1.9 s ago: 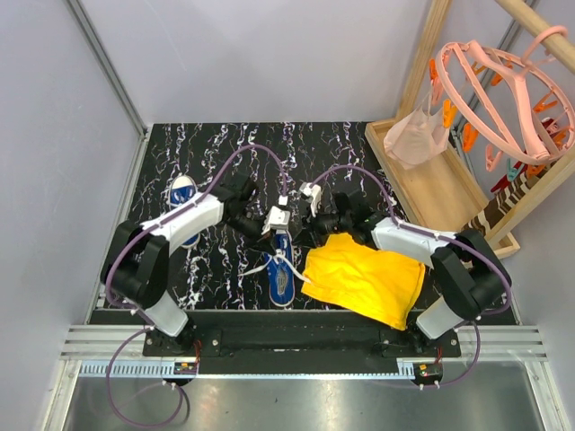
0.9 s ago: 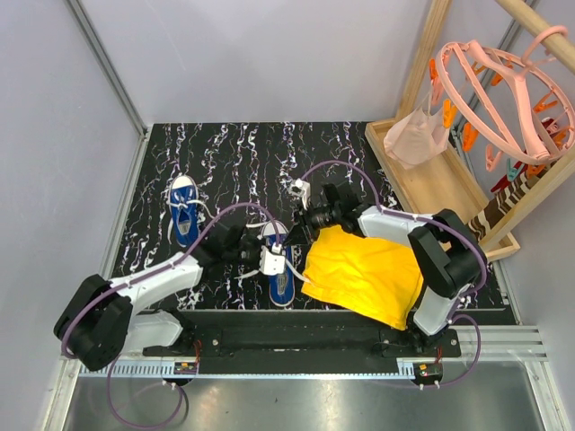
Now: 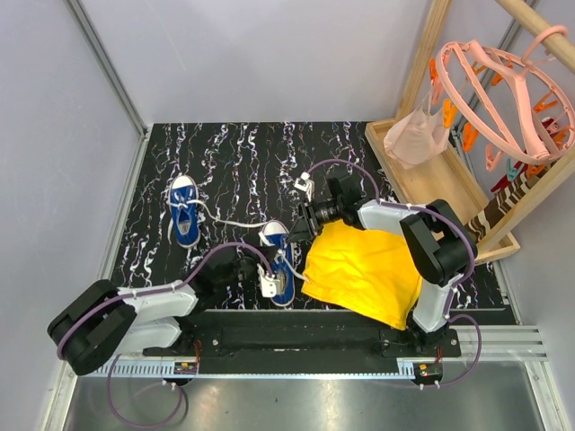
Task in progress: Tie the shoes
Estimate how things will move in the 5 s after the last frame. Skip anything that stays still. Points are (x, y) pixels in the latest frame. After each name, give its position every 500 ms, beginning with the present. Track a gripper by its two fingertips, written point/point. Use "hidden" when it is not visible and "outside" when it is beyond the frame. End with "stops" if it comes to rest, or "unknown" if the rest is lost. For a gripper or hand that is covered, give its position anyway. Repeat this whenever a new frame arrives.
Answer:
robot's right gripper: (286, 241)/(287, 240) (285, 242)/(286, 241) (285, 242)/(286, 241) (285, 242)/(286, 241) (283, 238)/(284, 238) (282, 238)/(283, 239) (280, 242)/(280, 244) (279, 247)/(279, 249) (279, 247)/(279, 248) (278, 246)/(278, 246) (278, 242)/(278, 242)

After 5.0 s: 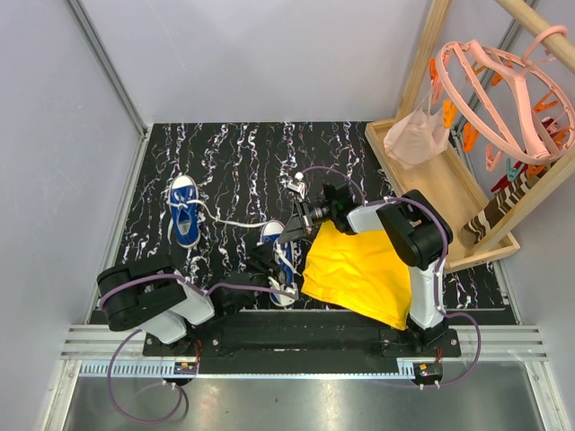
robot's left gripper: (272, 242)/(274, 252) (269, 226)/(282, 246) (266, 249)/(275, 270) (272, 257)/(274, 263) (283, 257)/(288, 266) (261, 235)/(272, 247) (266, 241)/(278, 251) (275, 245)/(275, 245) (264, 240)/(264, 240) (257, 241)/(257, 241) (251, 240)/(251, 240)
robot's right gripper: (278, 241)/(278, 241) (280, 245)/(280, 245) (284, 246)/(284, 246) (283, 248)/(283, 248) (284, 249)/(284, 249) (285, 249)/(285, 249) (285, 248)/(285, 248) (285, 247)/(285, 247) (293, 247)/(293, 247) (302, 252)/(302, 252) (305, 255)/(305, 255)

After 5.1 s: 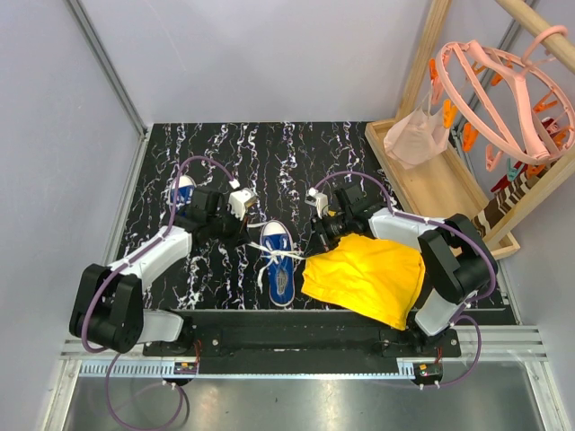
robot's left gripper: (250, 240)/(250, 240) (246, 230)/(256, 239) (267, 248)/(270, 261) (274, 258)/(275, 268) (269, 263)/(269, 263) (261, 273)/(261, 273) (256, 274)/(256, 274) (255, 277)/(255, 277) (254, 281)/(254, 281) (250, 272)/(250, 282) (251, 237)/(254, 251)
robot's right gripper: (305, 255)/(305, 255) (303, 255)/(303, 255) (301, 256)/(301, 256) (302, 257)/(302, 257) (301, 256)/(302, 255) (293, 238)/(296, 234) (292, 243)/(294, 238) (289, 248)/(290, 242) (286, 249)/(287, 245) stops

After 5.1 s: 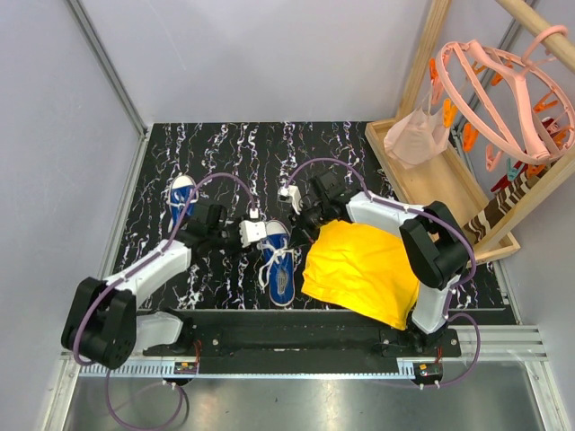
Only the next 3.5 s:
robot's left gripper: (253, 236)/(256, 251) (270, 235)/(269, 248) (268, 247)/(268, 247) (261, 245)/(261, 245) (256, 244)/(256, 244) (253, 245)/(253, 245) (266, 221)/(266, 243) (219, 173)/(242, 195)
robot's right gripper: (289, 247)/(289, 247) (291, 249)/(291, 249) (294, 250)/(294, 250) (302, 255)/(302, 255) (305, 257)/(305, 257) (306, 256)/(306, 256) (285, 239)/(292, 222) (307, 193)/(325, 173)

